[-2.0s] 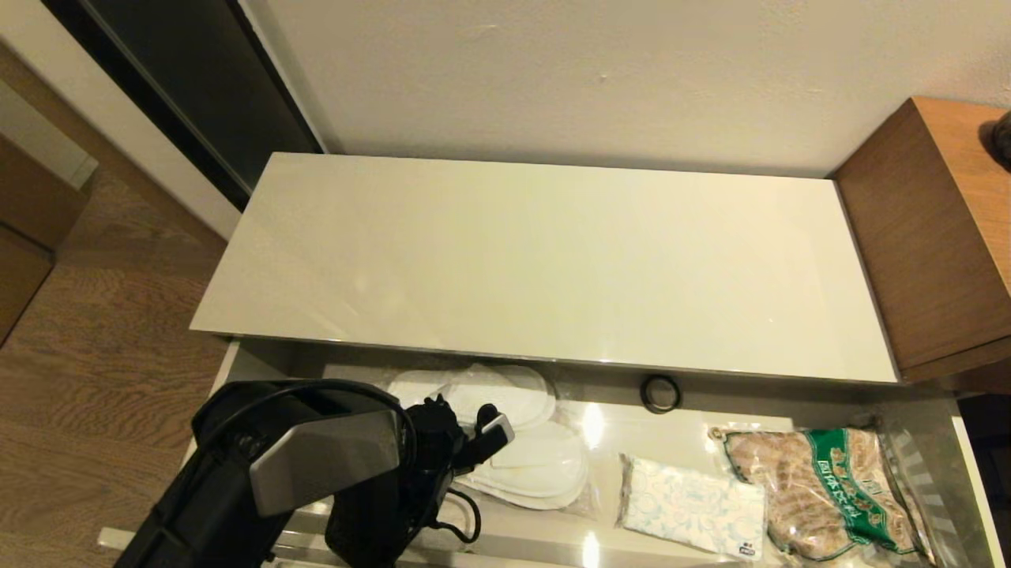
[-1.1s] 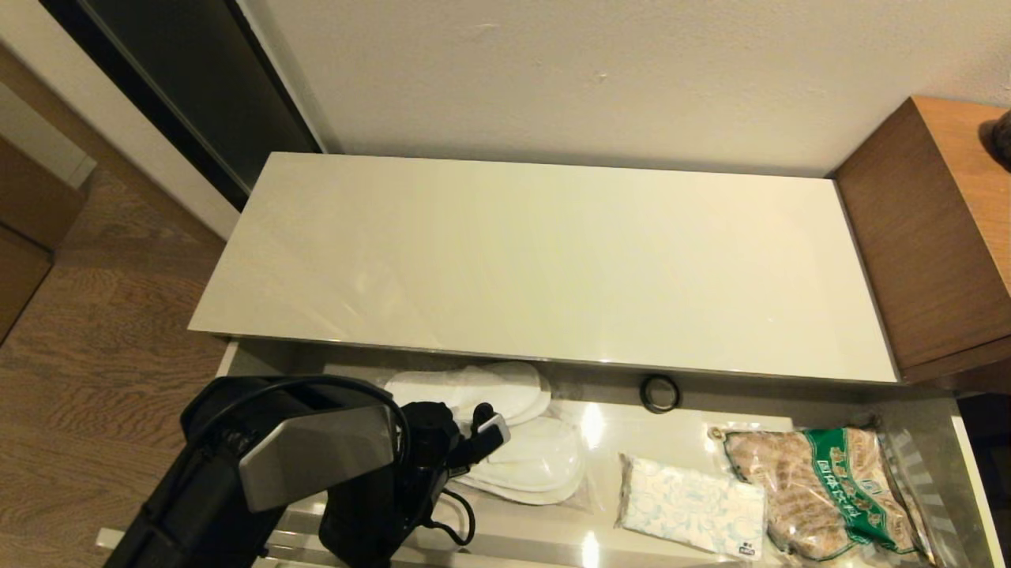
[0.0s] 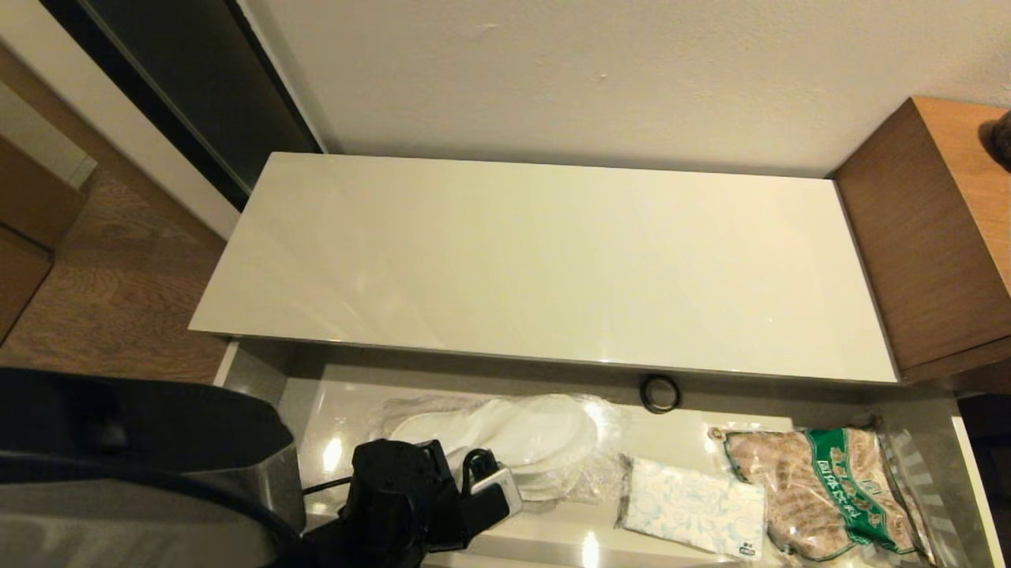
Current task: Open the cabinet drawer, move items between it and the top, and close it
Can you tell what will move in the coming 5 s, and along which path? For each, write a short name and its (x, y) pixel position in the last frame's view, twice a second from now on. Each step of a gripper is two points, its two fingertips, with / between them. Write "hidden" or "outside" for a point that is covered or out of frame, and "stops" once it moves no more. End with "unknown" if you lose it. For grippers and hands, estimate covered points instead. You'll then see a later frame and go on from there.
white slippers in plastic wrap: (498, 440) (537, 456) (542, 363) (462, 238) (420, 230) (377, 221) (380, 227) stops
robot's left gripper: (468, 454)/(471, 463) (501, 479)/(503, 489) (522, 367)/(526, 378) (414, 249)/(423, 256) (379, 264)/(386, 267) (379, 230)/(387, 233) (356, 209)/(399, 229) (321, 169)/(398, 201) (240, 196)/(265, 204) outside outside

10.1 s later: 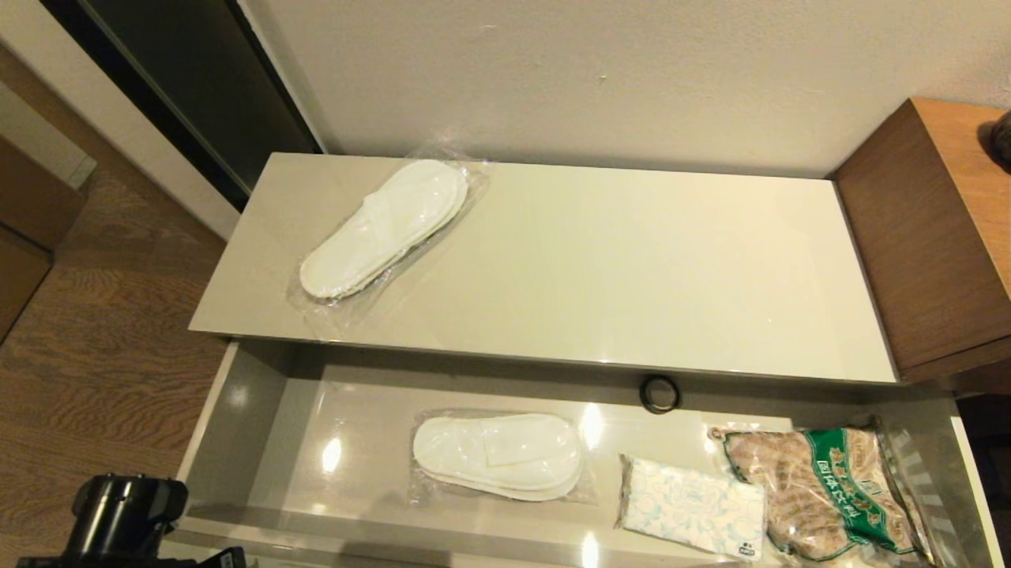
glossy cream cabinet drawer: (572, 470) (576, 452) (581, 434) (586, 415) (591, 394) (591, 386) stops
robot's left gripper: outside (235, 559)/(238, 557) (244, 486)/(247, 484) (280, 436)/(283, 435) (286, 396)/(288, 394) (283, 358)/(286, 357) (232, 336)/(235, 334) outside outside outside outside

